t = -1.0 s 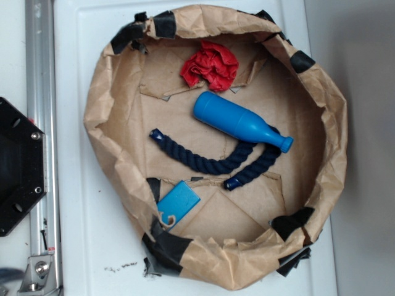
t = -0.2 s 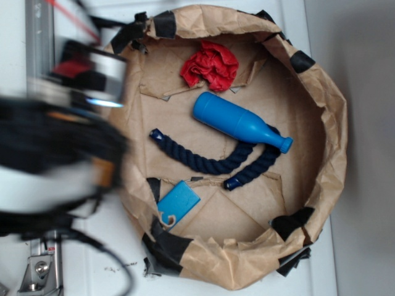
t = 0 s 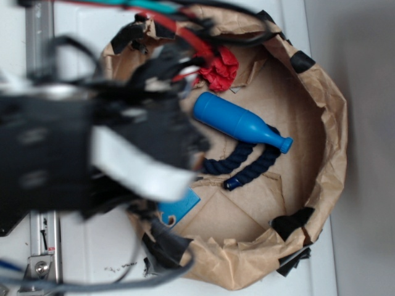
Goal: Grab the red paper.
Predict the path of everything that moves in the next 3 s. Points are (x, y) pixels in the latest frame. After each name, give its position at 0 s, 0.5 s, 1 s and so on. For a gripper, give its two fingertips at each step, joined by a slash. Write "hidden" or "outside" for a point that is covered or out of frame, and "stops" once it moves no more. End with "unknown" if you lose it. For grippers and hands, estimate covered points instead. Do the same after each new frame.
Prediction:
robot's right gripper: (182, 96)/(148, 164) (221, 66)/(188, 129) (233, 84)/(189, 130) (228, 71)/(184, 107) (237, 51)/(198, 78) (224, 55)/(206, 71) (209, 76)/(198, 91)

